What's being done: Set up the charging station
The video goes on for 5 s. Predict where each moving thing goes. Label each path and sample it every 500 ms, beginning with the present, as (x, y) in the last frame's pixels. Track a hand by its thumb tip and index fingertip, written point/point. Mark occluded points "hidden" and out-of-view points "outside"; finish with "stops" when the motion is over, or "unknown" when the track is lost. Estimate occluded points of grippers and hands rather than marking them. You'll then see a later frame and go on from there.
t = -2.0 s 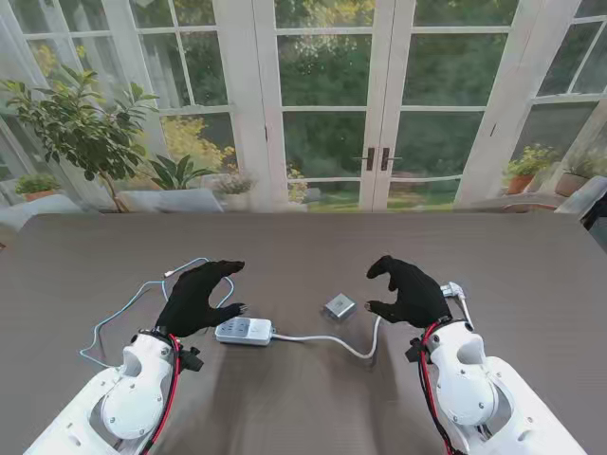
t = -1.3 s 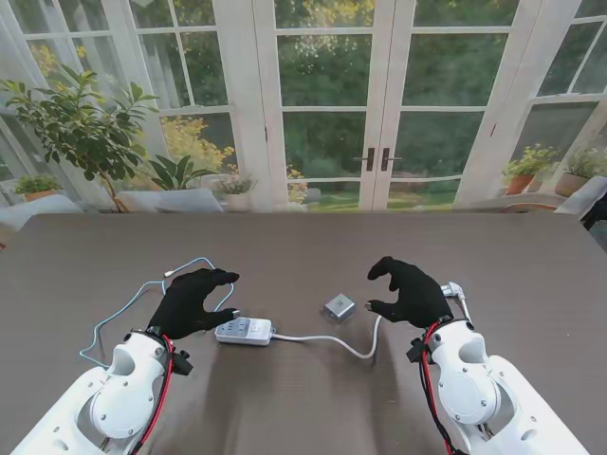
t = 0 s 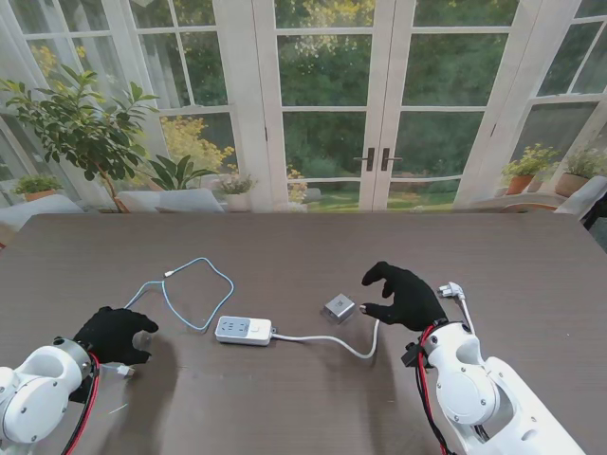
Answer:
light blue USB cable: (163, 305) (163, 305) (163, 305) (163, 305) (163, 306) (163, 307) (170, 306) (178, 303) (184, 302) stops
left hand: (151, 357)/(157, 329) (134, 369)/(145, 339) (128, 372)/(134, 349) (127, 373)/(130, 357) (126, 375)/(128, 361) (127, 377)/(130, 363) (141, 371)/(143, 359) (159, 360)/(161, 349) (173, 355)/(173, 344) (181, 351)/(181, 340) (187, 349)/(186, 338)

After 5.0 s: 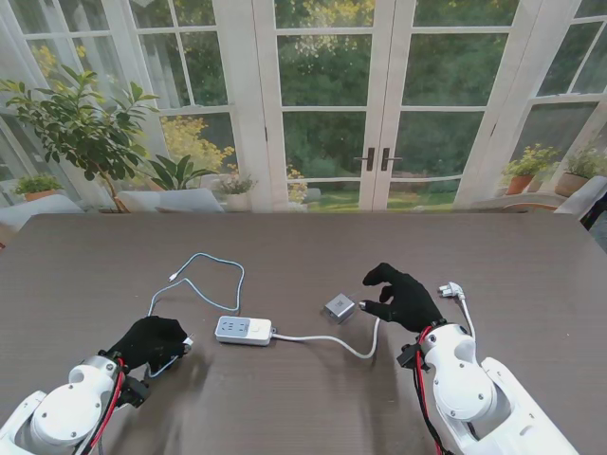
light blue USB cable: (188, 300) (187, 300) (192, 297) (198, 293) (201, 292) (204, 291) (205, 291) (205, 292) (205, 292) (207, 289) (212, 285)
gray charger block: (340, 307) (340, 307) (340, 307) (340, 307) (340, 307) (340, 307) (340, 307) (338, 307) (337, 306) (333, 305) (322, 303)
left hand: (187, 349)/(186, 338) (192, 355)/(192, 345) (199, 351)/(198, 341) (207, 344)/(208, 335) (212, 343)/(212, 335) (219, 344)/(219, 335) (221, 346)/(222, 337) (220, 347)/(221, 337) (219, 347)/(220, 337) (222, 342)/(223, 333) (229, 334)/(229, 325)
right hand: (359, 303)/(364, 283) (360, 302)/(365, 282) (358, 299)/(363, 279) (348, 301)/(347, 275) (347, 310)/(339, 283) (345, 315)/(333, 287) (342, 318)/(332, 293) (339, 318)/(330, 294) (334, 317)/(330, 293) (329, 317)/(327, 294) (319, 316)/(316, 292)

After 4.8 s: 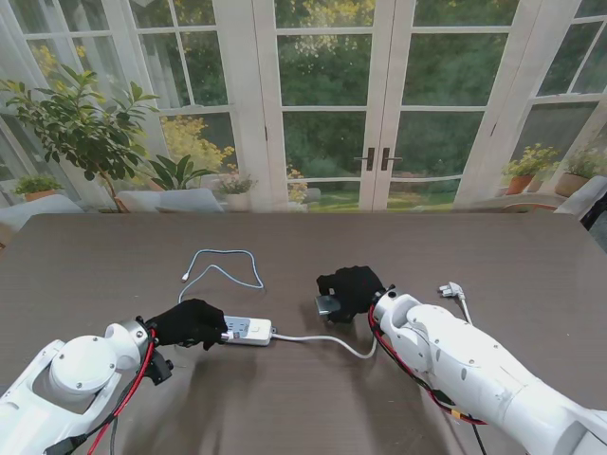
light blue USB cable: (210, 286) (216, 282) (220, 279) (224, 276) stops
gray charger block: (330, 304) (308, 302) (291, 302) (281, 305) (275, 308) stops
left hand: (226, 337)/(227, 329) (234, 328)/(234, 319) (240, 321)/(240, 312) (244, 318)/(244, 309) (247, 315)/(247, 307) (247, 314)/(248, 306) (248, 315)/(249, 307) (249, 316)/(249, 308) (249, 318)/(249, 309) stops
right hand: (326, 317)/(323, 293) (305, 315)/(302, 289) (290, 316)/(287, 288) (281, 320)/(278, 291) (275, 323)/(272, 293) stops

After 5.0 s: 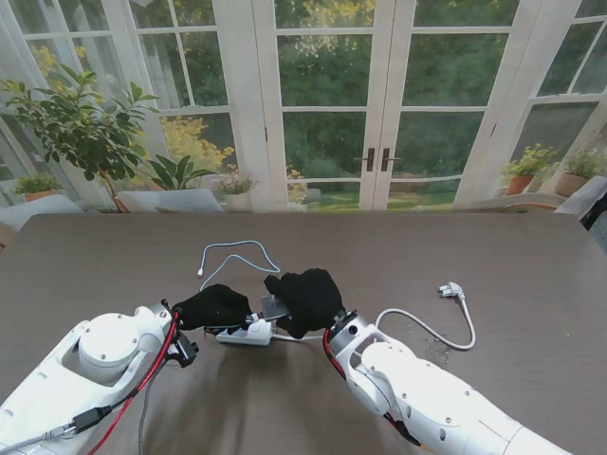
left hand: (250, 321)/(250, 313) (249, 323)/(250, 315) (249, 322)/(250, 313) (249, 320)/(249, 312) (249, 318)/(250, 311) (250, 316)/(250, 308) (253, 313)/(252, 306) (255, 309)/(253, 303) (258, 303)/(253, 299) (262, 299)/(257, 301) (266, 295)/(261, 302)
right hand: (276, 322)/(271, 292) (276, 324)/(270, 294) (276, 325)/(270, 295) (276, 326)/(270, 296) (276, 326)/(270, 296) (277, 326)/(272, 295) (278, 325)/(275, 294) (279, 324)/(277, 294) (279, 322)/(278, 293) (280, 321)/(282, 292) (280, 319)/(285, 291)

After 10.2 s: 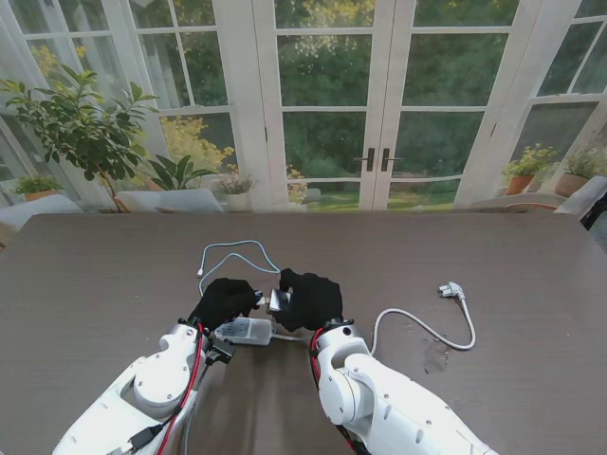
gray charger block: (279, 301) (279, 302) (281, 301) (281, 300) (280, 300) (279, 298) (283, 294) (236, 314) (247, 312) stops
left hand: (261, 294)/(257, 302) (263, 294)/(258, 302) (266, 292)/(261, 300) (268, 290)/(264, 299) (269, 292)/(264, 301) (264, 296)/(259, 307) (245, 298)/(237, 302) (250, 293)/(244, 298) (251, 276)/(245, 281) (250, 271)/(243, 276) (250, 269)/(244, 275)
right hand: (272, 314)/(284, 288) (272, 315)/(283, 289) (275, 314)/(285, 288) (275, 312)/(285, 287) (275, 313)/(286, 288) (273, 311)/(284, 286) (275, 305)/(287, 283) (284, 296)/(284, 286) (272, 303)/(276, 284) (265, 313)/(269, 282) (256, 319)/(260, 285)

